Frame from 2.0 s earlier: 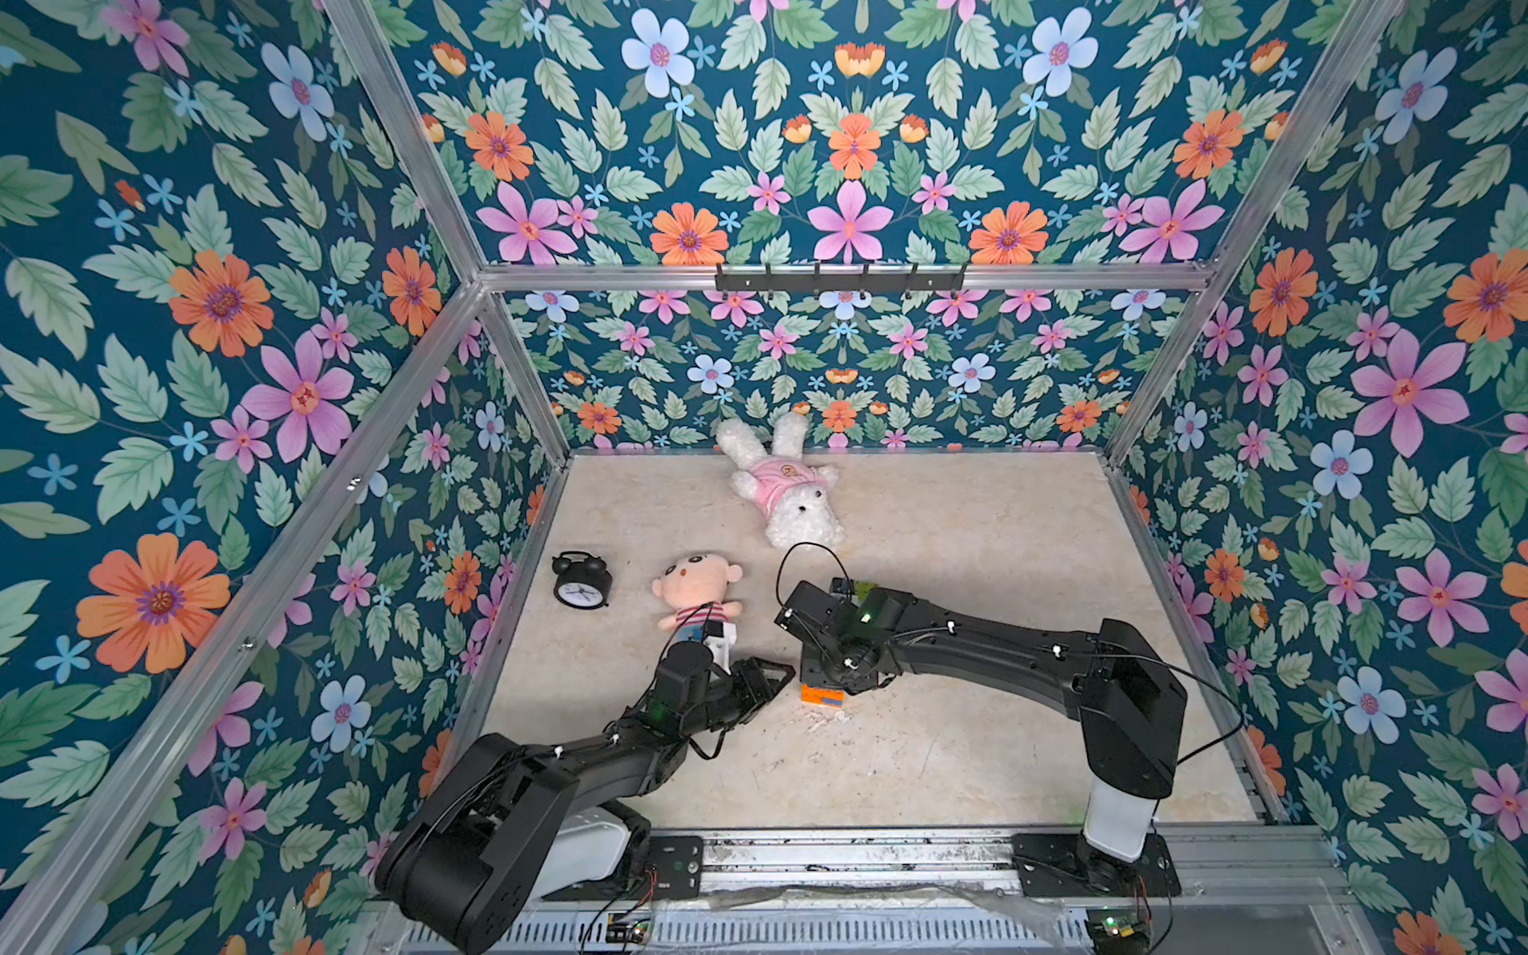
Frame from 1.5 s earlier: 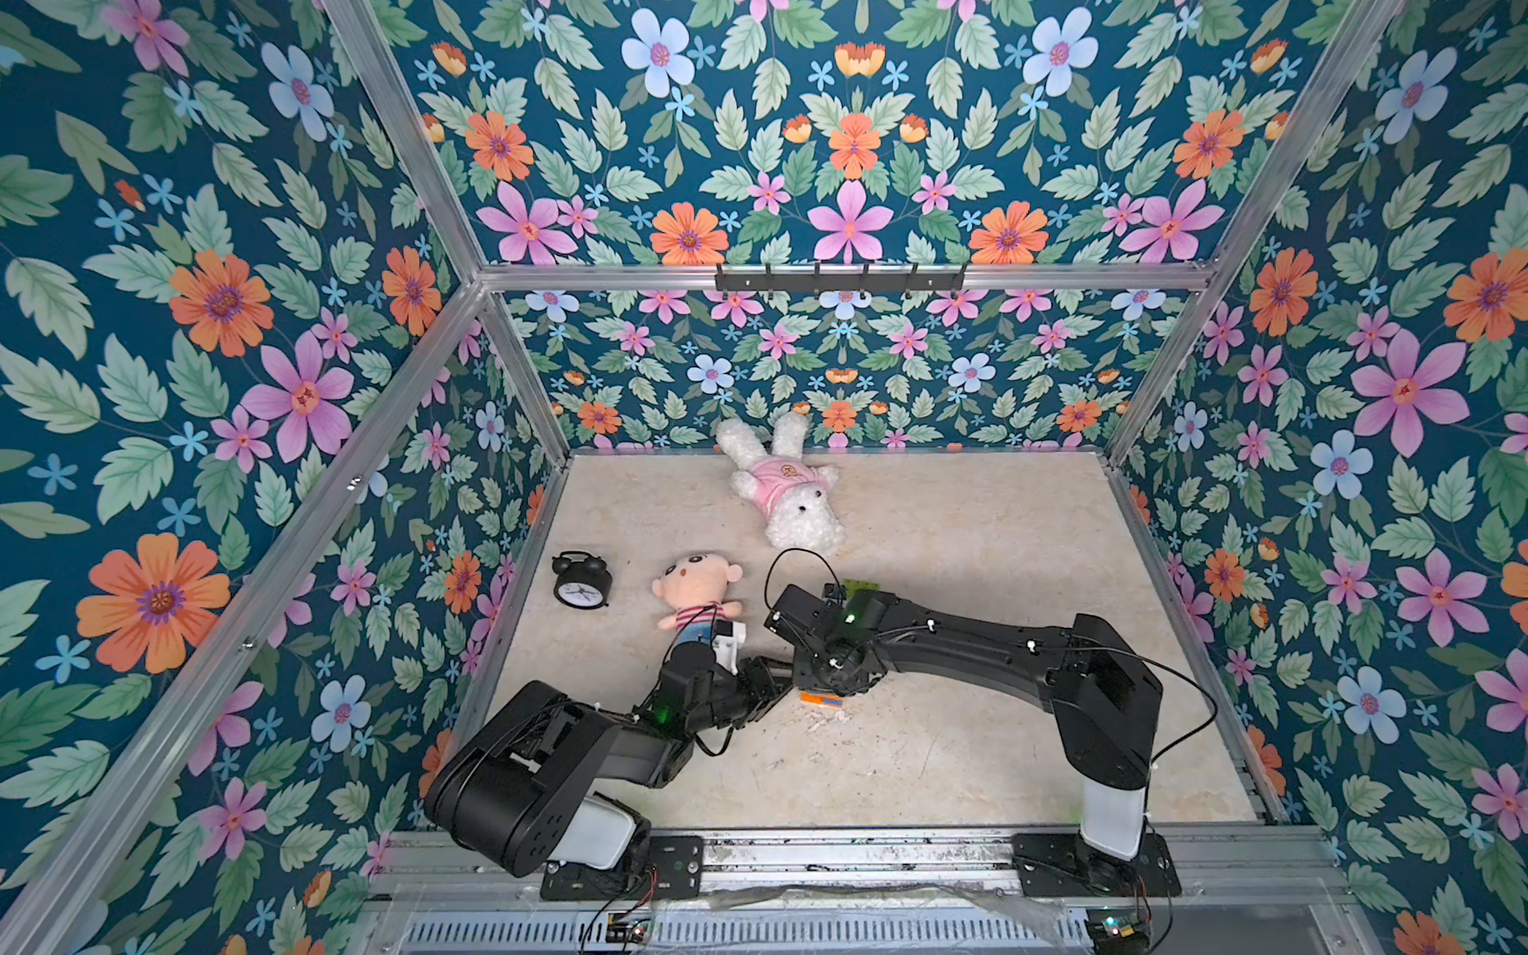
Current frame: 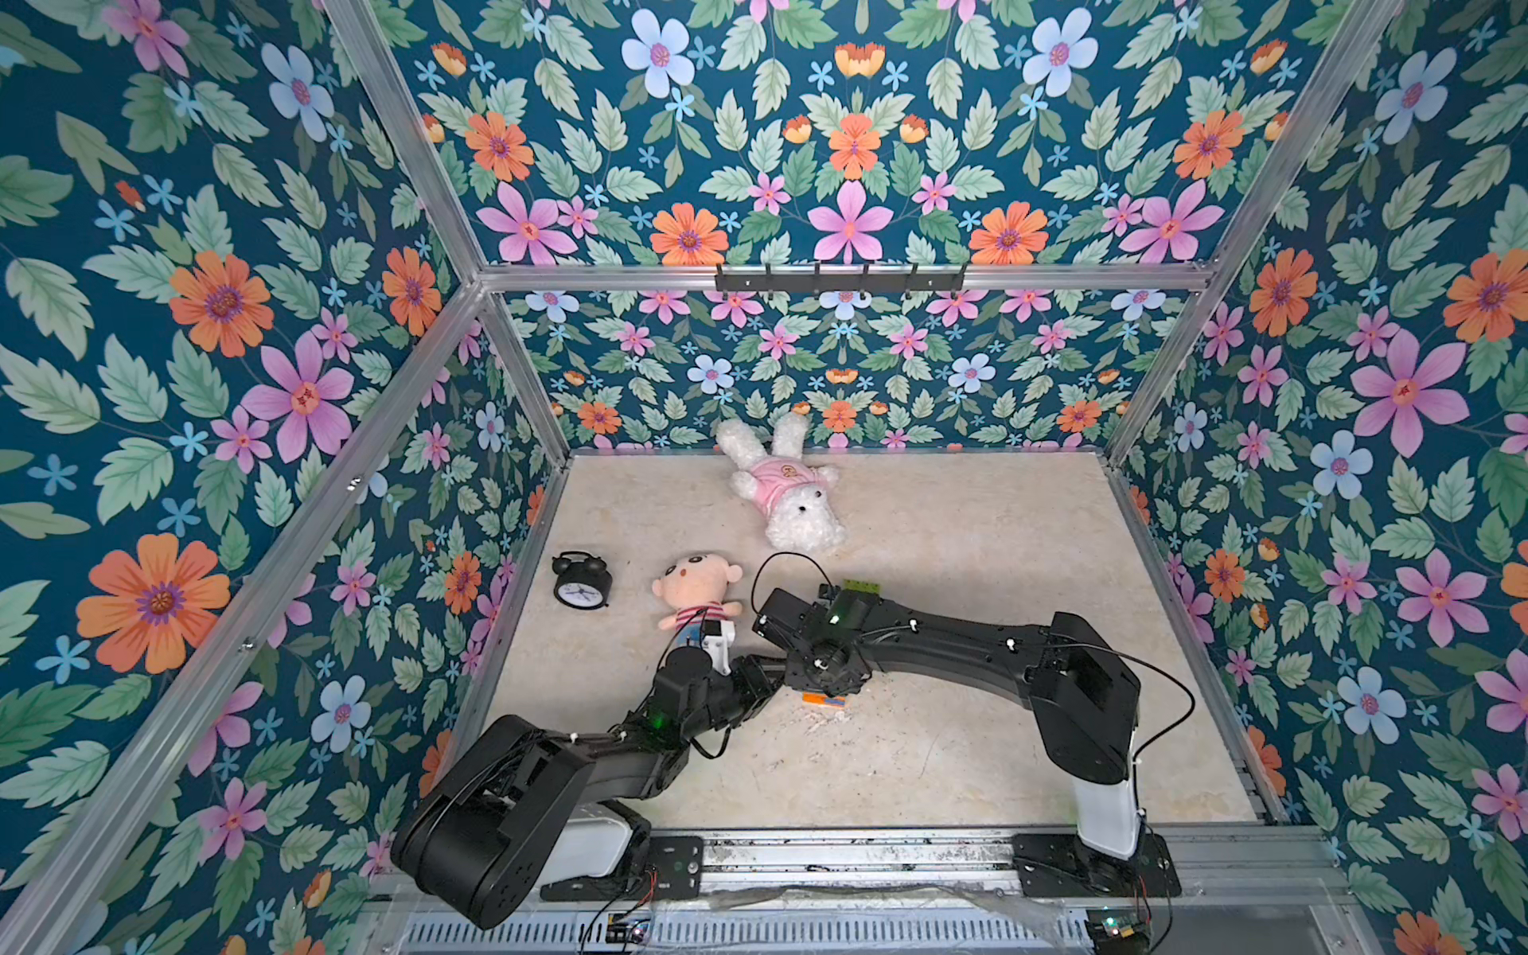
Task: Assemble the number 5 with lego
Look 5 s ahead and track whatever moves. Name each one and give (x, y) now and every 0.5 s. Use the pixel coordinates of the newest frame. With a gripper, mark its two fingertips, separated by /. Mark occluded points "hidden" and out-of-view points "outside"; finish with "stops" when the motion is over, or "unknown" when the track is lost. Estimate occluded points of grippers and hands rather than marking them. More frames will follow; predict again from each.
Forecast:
orange lego brick with blue end: (821, 697) (840, 700) (859, 704) (879, 707) stops
left gripper: (795, 664)/(786, 683) (793, 661)/(783, 682) (792, 659)/(781, 681) (790, 657)/(778, 680) (815, 667)/(803, 692) (828, 679)/(821, 707) (828, 685)/(825, 715) (816, 687)/(811, 719) (770, 688)/(765, 717) (710, 680)/(709, 708) (700, 678)/(700, 707)
right gripper: (793, 685)/(833, 695) (798, 685)/(838, 694) (804, 685)/(843, 693) (809, 685)/(848, 692) (875, 662)/(907, 675) (887, 660)/(918, 673) (889, 663)/(920, 676) (878, 664)/(910, 677) (827, 675)/(862, 686) (778, 689)/(818, 698) (766, 697)/(807, 707)

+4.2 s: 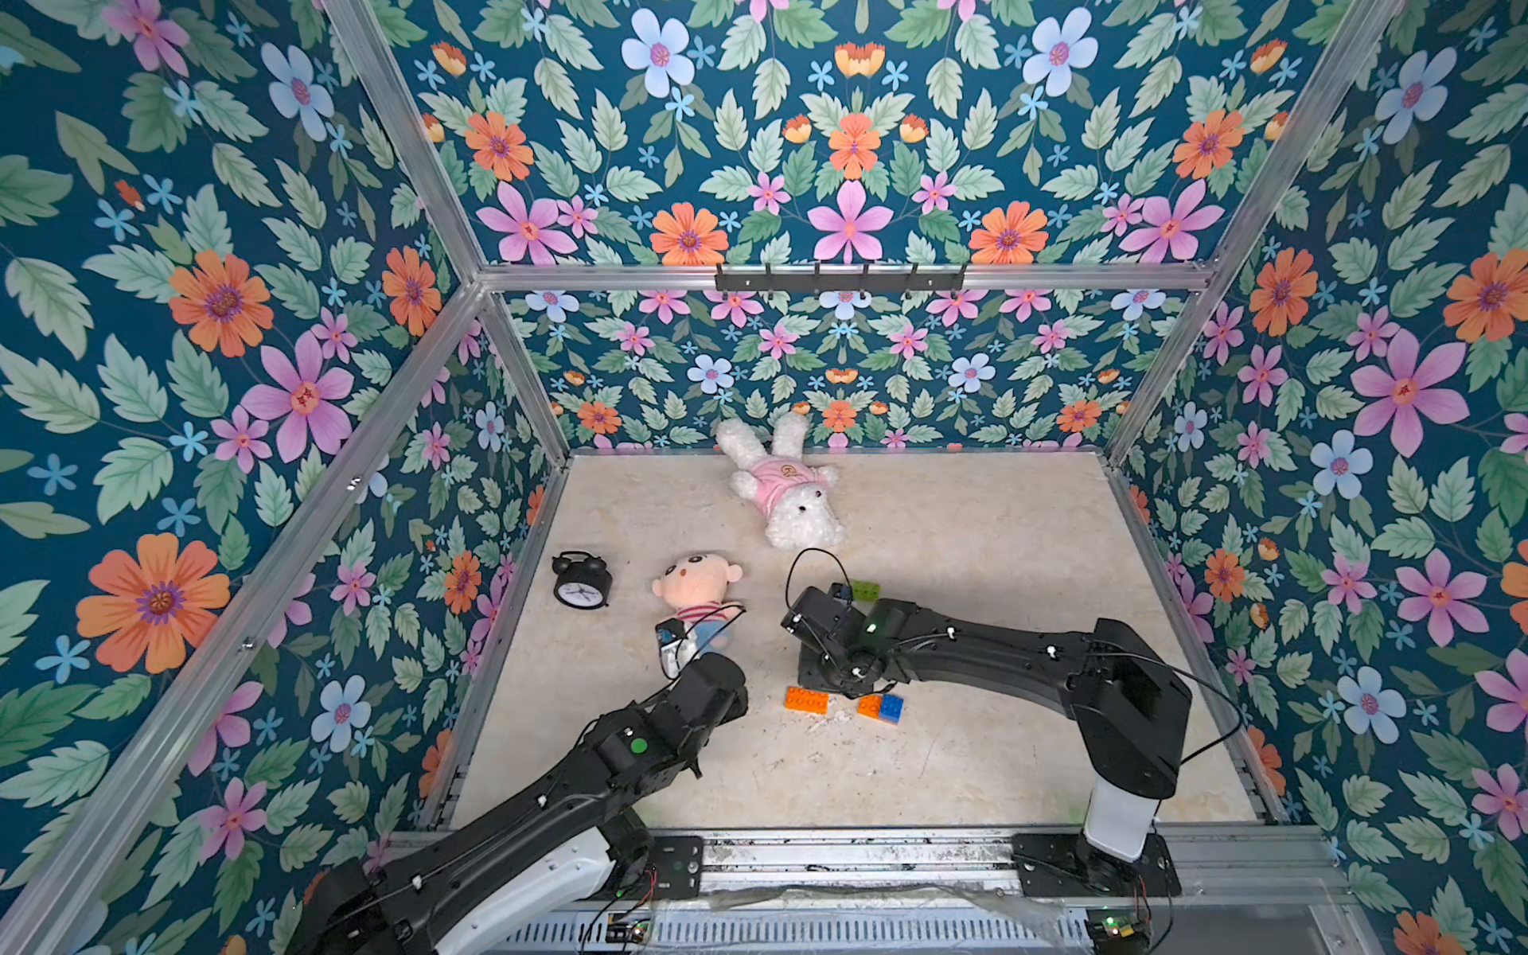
left gripper: (745, 688)/(740, 714) (701, 678)/(701, 707) (695, 679)/(695, 709) (685, 680)/(686, 712) stops
right gripper: (800, 683)/(836, 692) (771, 692)/(812, 702) (764, 698)/(805, 708) (764, 697)/(802, 705) (768, 691)/(802, 696) (769, 696)/(804, 703) (767, 699)/(805, 706) (765, 683)/(804, 692) (760, 695)/(800, 702) (761, 699)/(802, 706) (780, 693)/(803, 708)

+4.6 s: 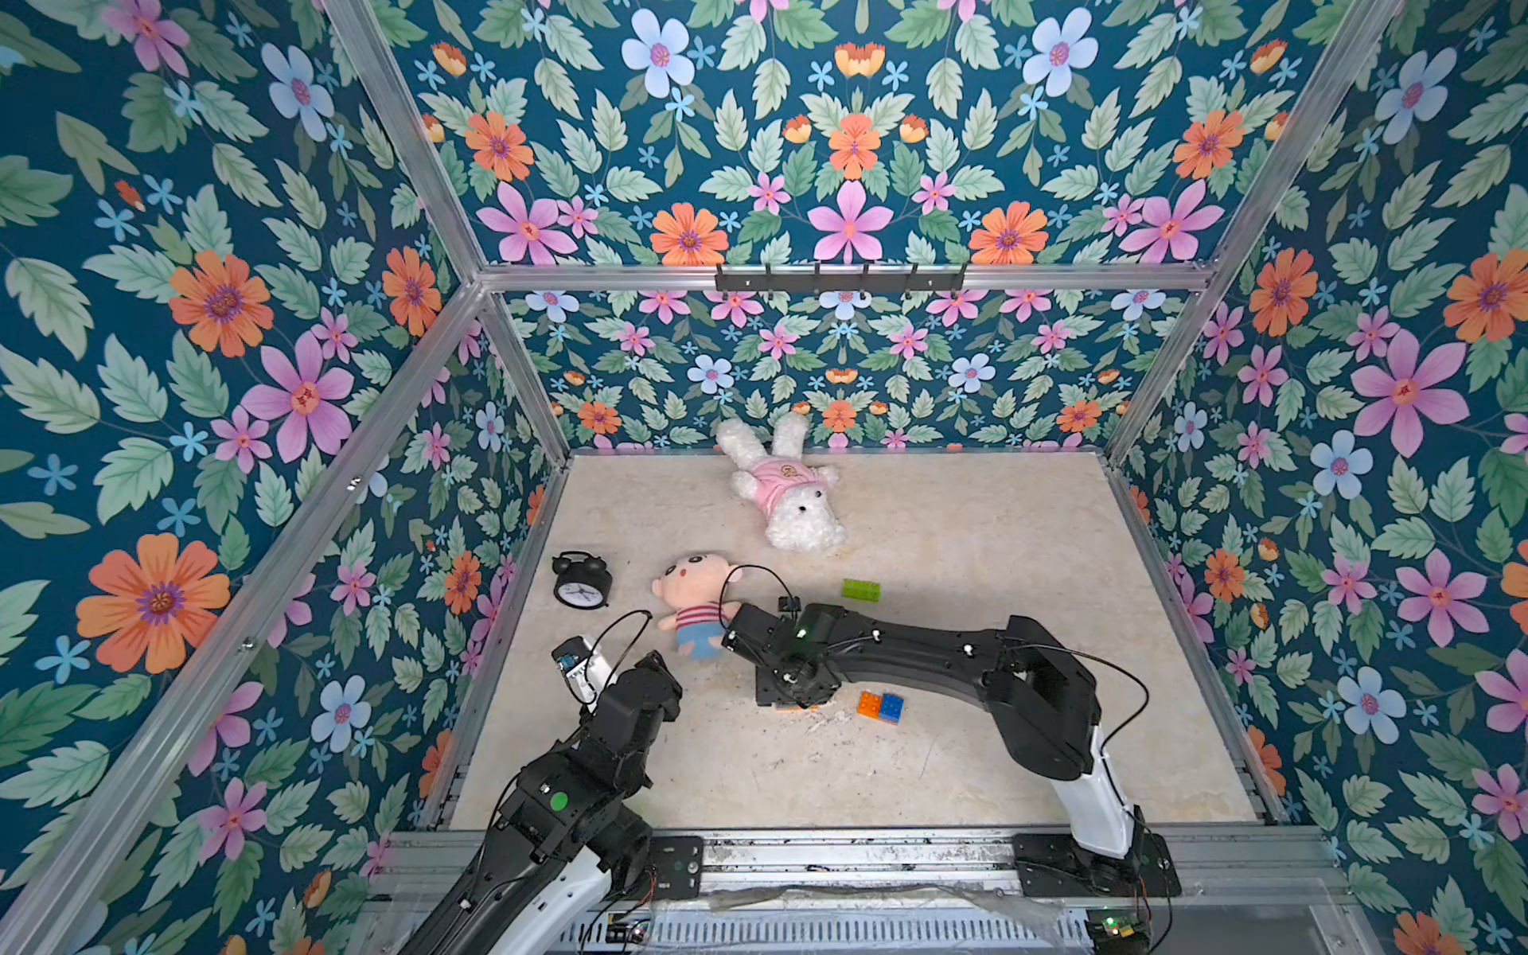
orange lego brick: (795, 700) (796, 698) (797, 697) (796, 697) (801, 691) (833, 687) (880, 692) (882, 694) (869, 693) (855, 690) (840, 688)
orange lego brick with blue end: (879, 707) (879, 707) (879, 707) (879, 707) (880, 707) (880, 708) (879, 709) (877, 709) (866, 706) (853, 701) (840, 697)
small blue lego brick: hidden hidden (786, 695) (785, 694) (790, 686) (824, 679) (871, 684) (872, 687) (860, 686) (845, 683) (831, 680)
left gripper: (673, 676)/(676, 711) (683, 675)/(685, 707) (693, 673)/(695, 703) (697, 673)/(700, 702) (703, 670)/(705, 700) (745, 660)/(743, 694) (801, 653)/(794, 692) (803, 652)/(796, 690) (798, 650)/(792, 689) stops
right gripper: (762, 700)/(802, 707) (784, 692)/(803, 709) (807, 684)/(804, 711) (807, 683)/(800, 712) (810, 678)/(802, 703) (845, 676)/(833, 700) (893, 683)/(879, 709) (894, 685)/(880, 711) (881, 683)/(868, 709) (867, 681)/(856, 705) (852, 678)/(843, 702)

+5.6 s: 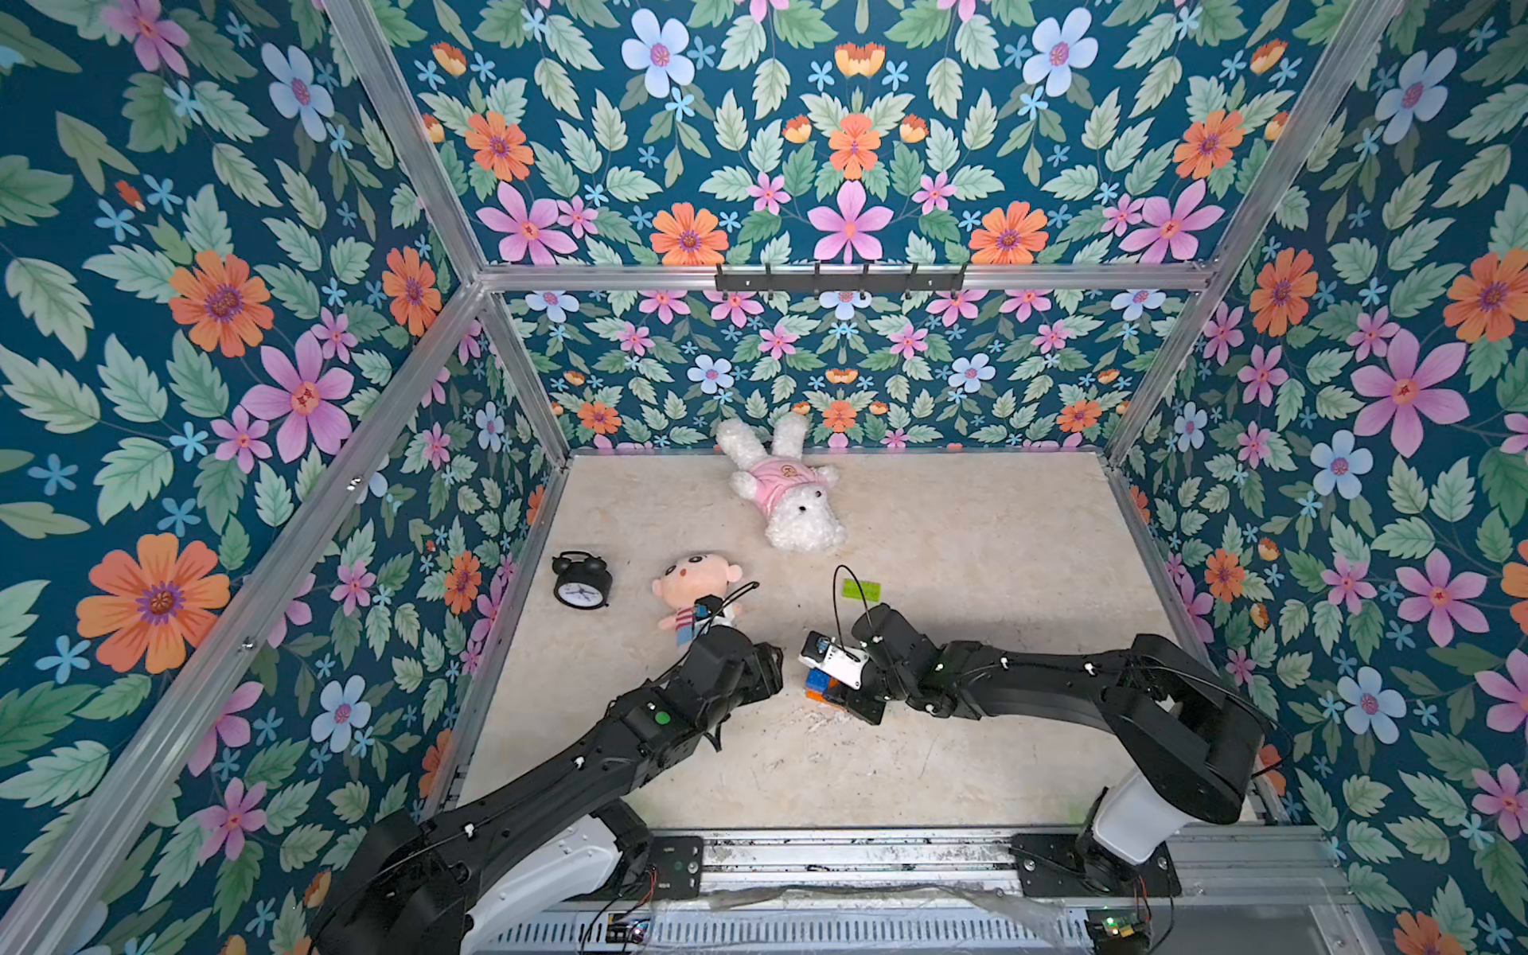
lime green lego brick: (859, 590) (859, 590) (859, 590) (859, 590) (859, 590) hidden hidden hidden (840, 649) (837, 658) (831, 672)
left gripper: (783, 649)/(778, 688) (787, 646)/(782, 686) (791, 643)/(786, 684) (810, 624)/(805, 664) (821, 611)/(817, 652) (819, 613)/(814, 654) (815, 618)/(810, 658) (809, 625)/(804, 666) (807, 635)/(797, 668) (809, 644)/(795, 671) (813, 651)/(798, 676)
right gripper: (838, 673)/(828, 700) (849, 648)/(855, 678) (860, 624)/(882, 656) (864, 589)/(880, 621) (854, 576)/(866, 605) (846, 577)/(861, 604) (844, 577)/(861, 603) (852, 582)/(870, 608) (846, 615)/(857, 642) (838, 646)/(841, 672) (835, 660)/(834, 685)

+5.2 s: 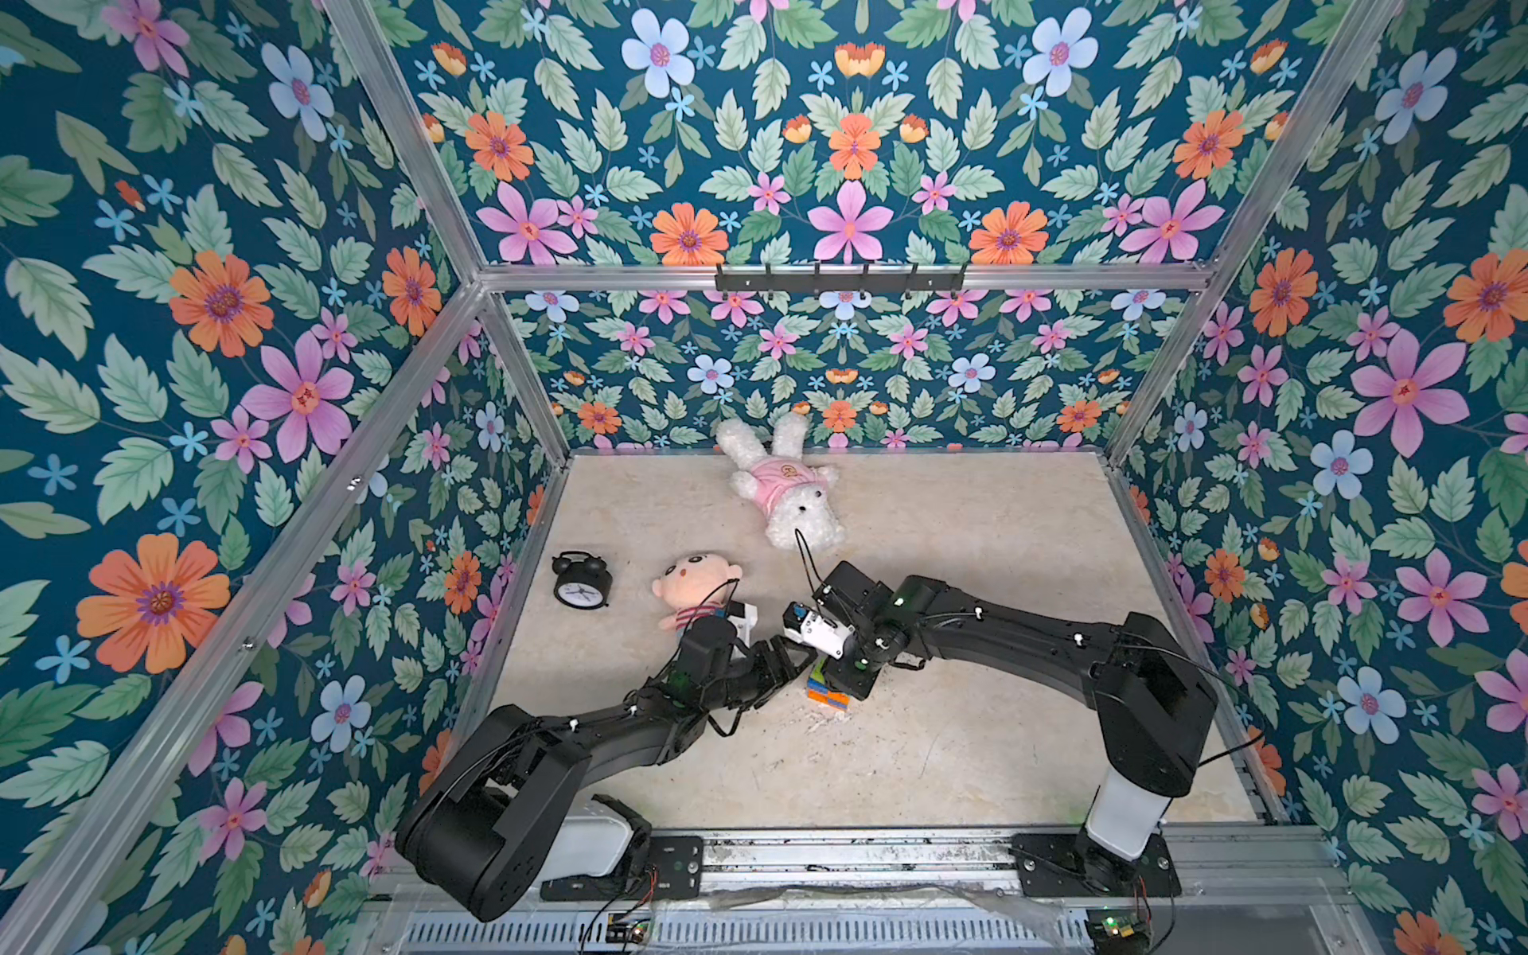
left gripper: (814, 654)/(800, 678) (817, 661)/(803, 681) (819, 666)/(805, 685) (821, 671)/(807, 690) (821, 671)/(807, 690) (823, 675)/(811, 692) (825, 677)/(812, 694) stops

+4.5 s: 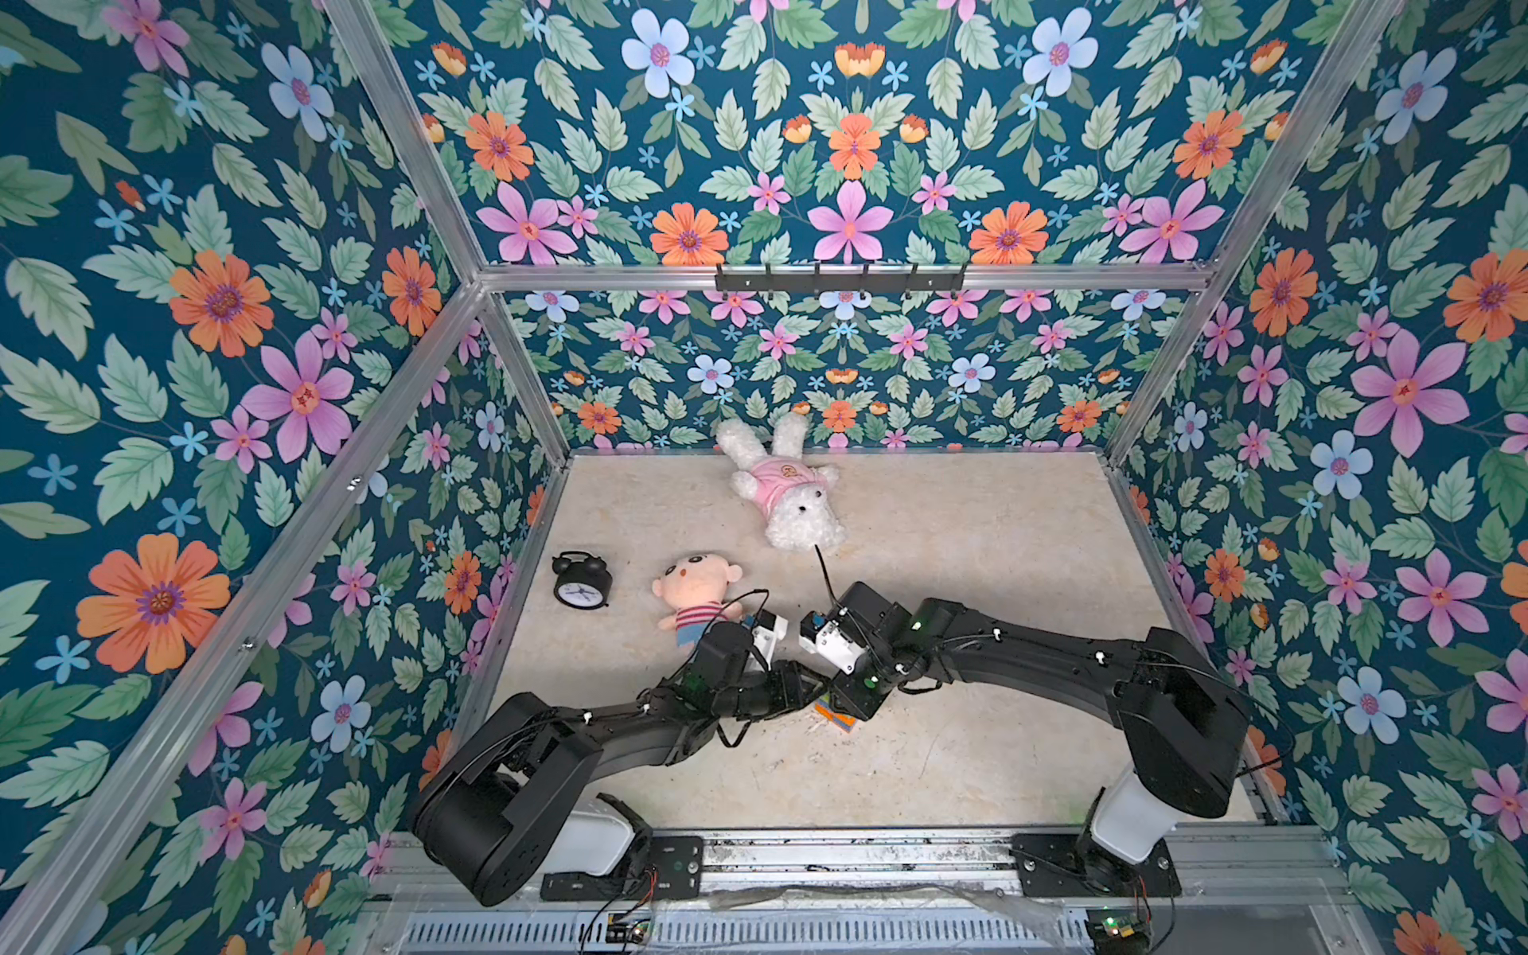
right gripper: (840, 688)/(836, 709) (845, 690)/(840, 714) (855, 688)/(852, 714) (863, 700)/(864, 721) (871, 711)/(876, 728) (862, 709)/(867, 726) stops

